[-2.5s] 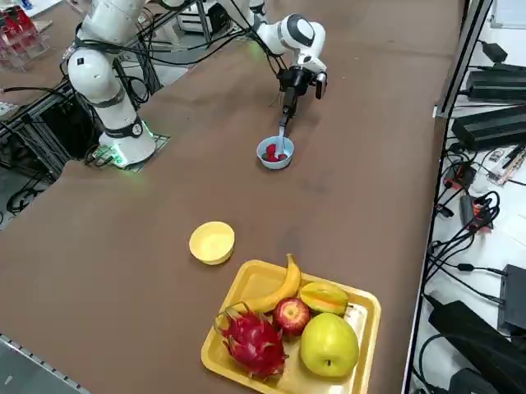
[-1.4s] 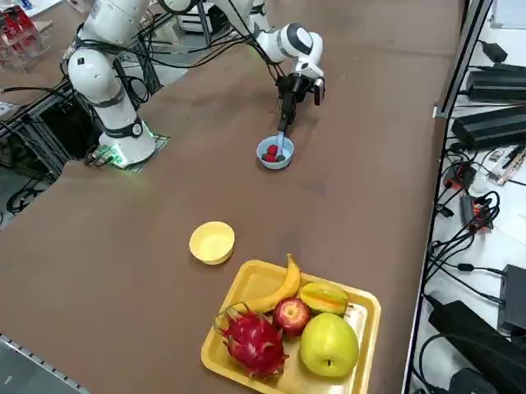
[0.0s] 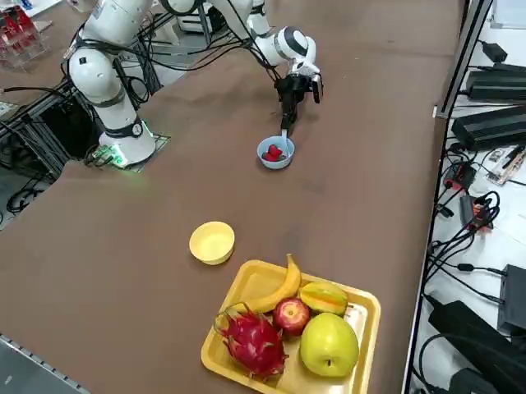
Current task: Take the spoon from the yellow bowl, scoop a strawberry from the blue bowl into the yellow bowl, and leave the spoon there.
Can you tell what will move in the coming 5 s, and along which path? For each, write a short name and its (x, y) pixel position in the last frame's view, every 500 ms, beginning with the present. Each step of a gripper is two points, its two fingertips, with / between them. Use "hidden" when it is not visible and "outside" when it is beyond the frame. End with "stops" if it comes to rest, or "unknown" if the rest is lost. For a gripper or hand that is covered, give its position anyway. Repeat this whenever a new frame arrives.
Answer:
light blue plastic spoon: (284, 143) (282, 143) (281, 143) (280, 142) (280, 141) (280, 141) (280, 140) (279, 139) (279, 138) (278, 135) (278, 132)
red strawberry with green top: (281, 158) (280, 158) (280, 158) (279, 157) (279, 156) (279, 155) (278, 154) (278, 153) (278, 152) (277, 148) (276, 145)
gripper: (284, 130)/(284, 131) (282, 129)/(283, 131) (281, 130)/(281, 132) (280, 128)/(281, 130) (280, 127)/(280, 130) (280, 126)/(281, 128) (281, 127)/(281, 130) (280, 126)/(281, 128) (279, 124)/(280, 126) (279, 121)/(279, 124) (279, 118)/(280, 120)

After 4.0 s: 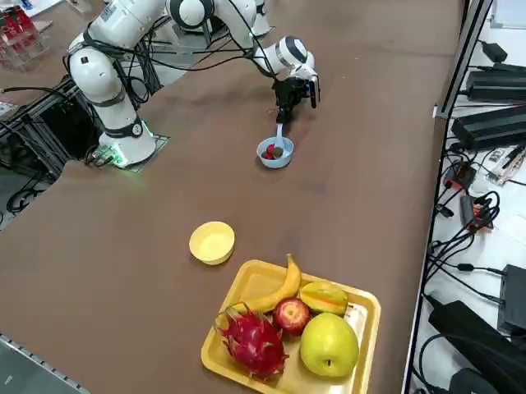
light blue plastic spoon: (279, 138) (278, 135) (278, 132) (277, 130) (273, 133) (266, 142) (253, 160) (241, 183) (231, 202) (229, 208) (226, 215)
red strawberry with green top: (278, 152) (277, 148) (276, 145) (274, 142) (269, 146) (260, 155) (247, 174) (233, 198) (223, 218) (221, 225) (219, 231)
gripper: (279, 124)/(280, 126) (279, 121)/(279, 124) (279, 118)/(280, 120) (279, 115)/(279, 118) (278, 116)/(279, 118) (271, 122)/(271, 125) (260, 138)/(260, 141) (248, 160)/(249, 162) (238, 180)/(239, 182) (236, 188)/(236, 189) (238, 194)/(237, 195)

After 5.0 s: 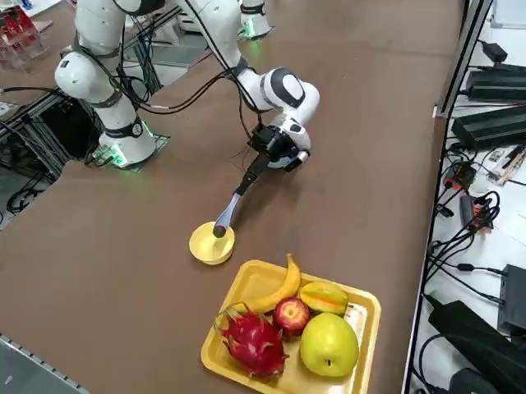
light blue plastic spoon: (226, 215) (223, 217) (219, 218) (217, 217) (215, 216) (219, 218) (222, 222) (222, 226) (222, 231) stops
red strawberry with green top: (219, 231) (215, 241) (210, 250) (208, 253) stops
gripper: (238, 194)/(237, 195) (235, 198)/(234, 198) (234, 199)/(232, 199) (226, 194)/(225, 194) (227, 196)/(226, 196) (232, 198)/(232, 199) (233, 202)/(233, 203) (229, 206)/(230, 208) (231, 203)/(236, 207) (241, 197)/(248, 199) (264, 172)/(274, 171)

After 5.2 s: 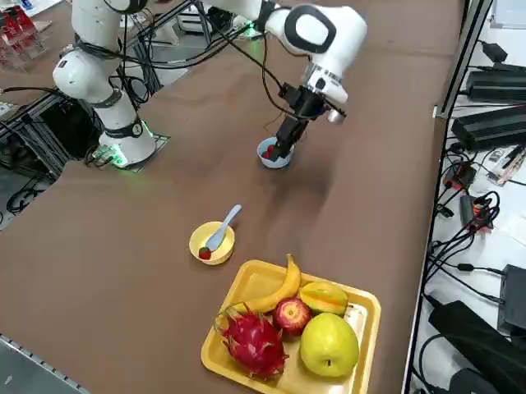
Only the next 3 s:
gripper: (271, 159)/(281, 157) (276, 132)/(288, 127) (268, 110)/(286, 99) (264, 93)/(282, 77) (258, 67)/(278, 49) (245, 50)/(264, 32) (236, 46)/(256, 28)

